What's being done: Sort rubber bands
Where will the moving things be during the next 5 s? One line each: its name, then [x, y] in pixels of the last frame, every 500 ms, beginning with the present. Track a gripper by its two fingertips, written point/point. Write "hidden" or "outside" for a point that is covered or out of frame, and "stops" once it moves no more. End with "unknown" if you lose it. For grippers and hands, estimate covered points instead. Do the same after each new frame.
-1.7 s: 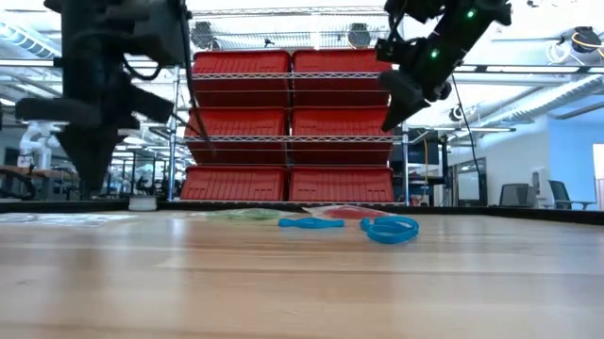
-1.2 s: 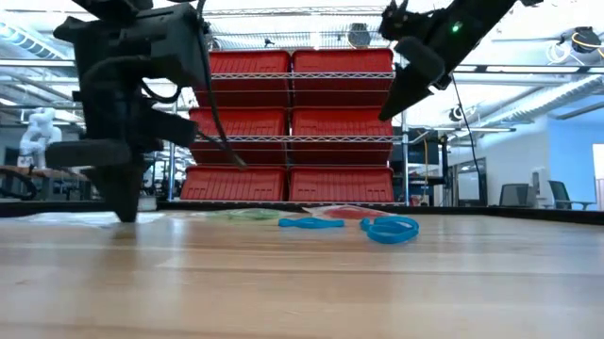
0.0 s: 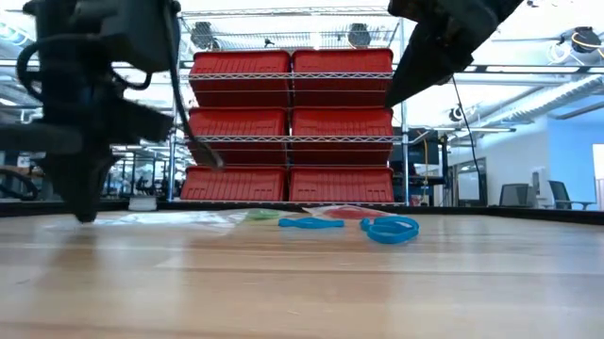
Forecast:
clear zip bag: [151, 221] [174, 223] [196, 224] [219, 226] [239, 176] [265, 105] [282, 68] [285, 71] [285, 90] [293, 114] [293, 114]
blue rubber band: [311, 223] [321, 223] [330, 224] [339, 224] stops
robot's left gripper: [88, 221]/[88, 221] [145, 229]/[145, 229] [193, 208]/[193, 208] [216, 161]/[216, 161] [205, 77]/[205, 77] outside [239, 12]/[238, 7] [239, 10]/[239, 9] [243, 27]/[243, 27] [255, 51]/[254, 51] [255, 49]/[255, 49]
robot's right gripper: [382, 105]/[382, 105] [359, 101]/[358, 101] [286, 199]/[284, 192] [259, 233]/[260, 222] [270, 195]/[270, 194] [312, 32]/[312, 32] [324, 13]/[324, 13] [323, 13]/[323, 13] [314, 4]/[316, 5] [260, 31]/[264, 33] [250, 48]/[252, 49]

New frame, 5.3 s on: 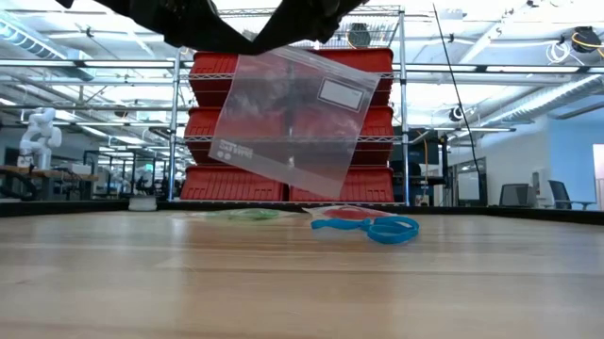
robot's right gripper: [254, 51]/[254, 51] [281, 65]/[281, 65] [320, 76]/[320, 76] [351, 95]/[351, 95] [331, 78]/[332, 79] [314, 61]/[316, 66] [312, 61]/[312, 61] [341, 84]/[341, 84] [343, 87]/[343, 87] [340, 55]/[341, 62] [325, 77]/[326, 80]

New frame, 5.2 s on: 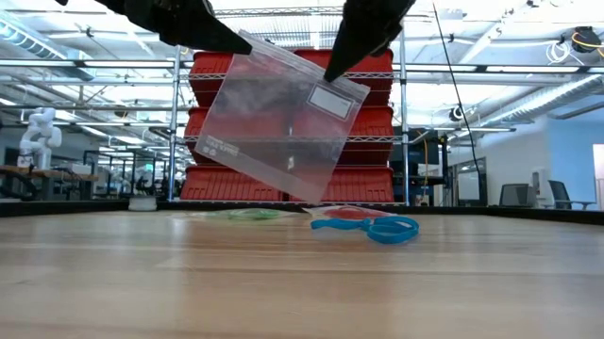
clear zip bag: [282, 117] [283, 118] [282, 118] [281, 118] [279, 120] [280, 119] [281, 119] [282, 119] [282, 121] [278, 121] [271, 122]
robot's right gripper: [326, 79]/[326, 80] [346, 91]/[346, 91] [352, 90]/[353, 92] [336, 60]/[337, 64] [306, 47]/[306, 47] [295, 62]/[295, 62] [294, 53]/[294, 53] [292, 53]/[292, 53] [292, 57]/[292, 57] [288, 54]/[288, 54] [283, 69]/[283, 69]

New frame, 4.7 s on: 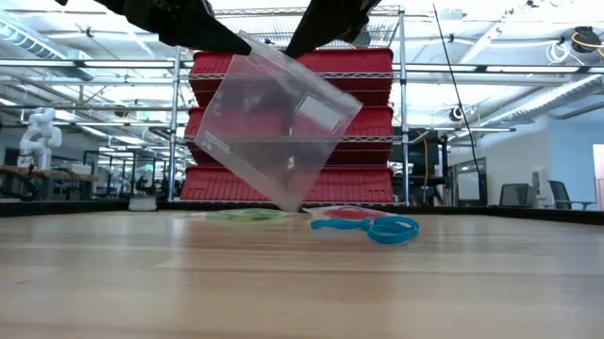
clear zip bag: [277, 121] [267, 122] [258, 122] [258, 122] [269, 120] [273, 118] [272, 117] [279, 120] [285, 122] [282, 125] [273, 127]
robot's right gripper: [286, 58]/[286, 58] [281, 57]/[281, 57] [282, 69]/[282, 69] [276, 71]/[276, 72] [277, 75]/[277, 75] [281, 75]/[281, 75] [280, 68]/[280, 68] [289, 56]/[290, 56] [299, 43]/[299, 43] [289, 60]/[289, 60] [283, 79]/[283, 79]

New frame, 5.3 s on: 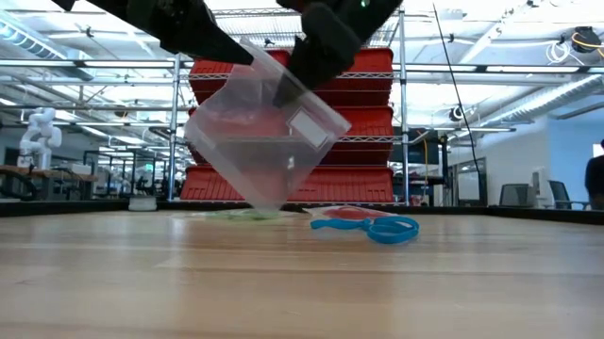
clear zip bag: [267, 128] [255, 127] [243, 127] [248, 125] [265, 120] [267, 114] [276, 119] [303, 133] stops
blue rubber band: [393, 232] [393, 232] [393, 232] [393, 232] [393, 232] [393, 232] [393, 232] [393, 232] [391, 232] [390, 231] [362, 167]
robot's left gripper: [251, 60]/[251, 60] [253, 75]/[253, 75] [254, 74]/[254, 74] [255, 72]/[255, 72] [272, 66]/[272, 66] [277, 54]/[277, 54] [273, 62]/[273, 62] [269, 71]/[269, 71] stops
robot's right gripper: [275, 103]/[275, 103] [255, 98]/[256, 99] [254, 121]/[256, 120] [255, 115]/[265, 115] [267, 106]/[268, 106] [261, 95]/[263, 95] [280, 96]/[287, 97] [355, 39]/[348, 48] [419, 197]/[393, 189] [401, 253]/[376, 239] [373, 224]/[373, 224]

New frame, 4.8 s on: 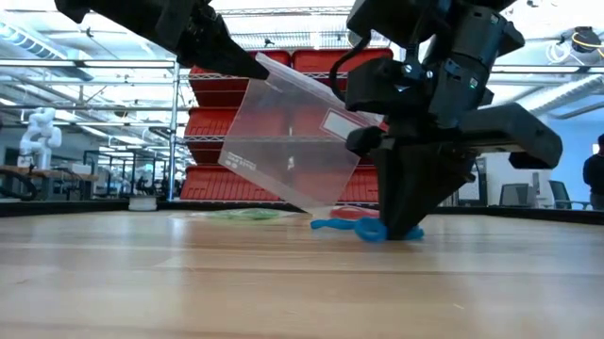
clear zip bag: [301, 135] [301, 135] [301, 135] [298, 135] [306, 128] [314, 122] [320, 114] [325, 102] [329, 99] [324, 108] [313, 105]
blue rubber band: [388, 231] [324, 72] [310, 64] [312, 75] [321, 70] [330, 65] [334, 58] [335, 62] [330, 105] [318, 123] [309, 126]
robot's left gripper: [267, 75]/[267, 75] [267, 75]/[267, 75] [267, 74]/[267, 74] [267, 74]/[267, 74] [268, 72]/[268, 72] [274, 64]/[274, 64] [275, 55]/[275, 55] [276, 50]/[276, 50] [283, 44]/[283, 44] [280, 57]/[280, 57] [270, 52]/[270, 52]
robot's right gripper: [387, 251]/[386, 250] [318, 76]/[318, 76] [308, 63]/[308, 63] [311, 82]/[311, 82] [310, 92]/[311, 92] [317, 50]/[318, 55] [384, 33]/[379, 42] [379, 83]/[380, 86] [364, 48]/[364, 48] [384, 81]/[384, 83] [410, 153]/[409, 158]

